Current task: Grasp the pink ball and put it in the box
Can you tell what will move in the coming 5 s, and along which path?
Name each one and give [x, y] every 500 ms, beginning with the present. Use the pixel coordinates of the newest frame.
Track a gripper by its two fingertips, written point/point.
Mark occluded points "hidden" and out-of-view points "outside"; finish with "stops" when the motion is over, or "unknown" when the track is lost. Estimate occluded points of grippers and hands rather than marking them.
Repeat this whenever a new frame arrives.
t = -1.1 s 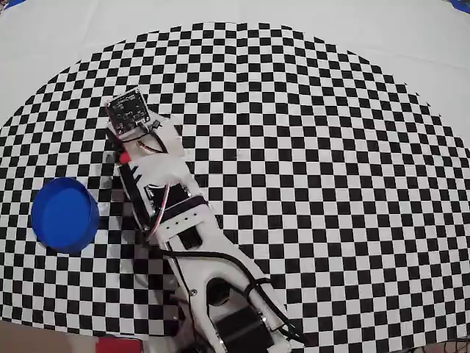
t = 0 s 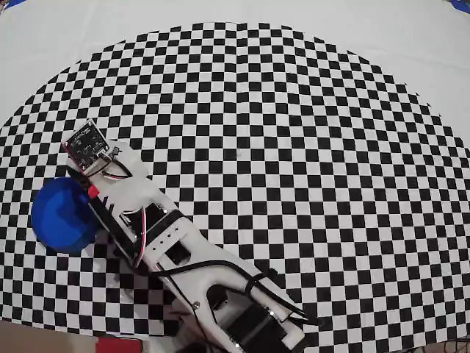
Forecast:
gripper: [81, 125]/[70, 136] [65, 143]/[55, 155] [55, 158]/[46, 171] [48, 167]/[40, 180] [53, 173]/[45, 186] [56, 177]/[48, 190] [60, 182]/[52, 195] [56, 180]/[48, 192] [56, 179]/[48, 192] stops

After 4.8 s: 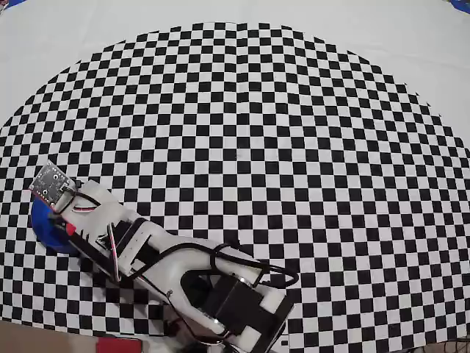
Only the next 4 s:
gripper: [53, 179]/[45, 192] [49, 176]/[32, 204] [47, 174]/[29, 203] [44, 147]/[21, 173] [80, 91]/[49, 100] [172, 60]/[159, 51] [219, 103]/[219, 103] [236, 137]/[236, 137] [235, 156]/[235, 155]

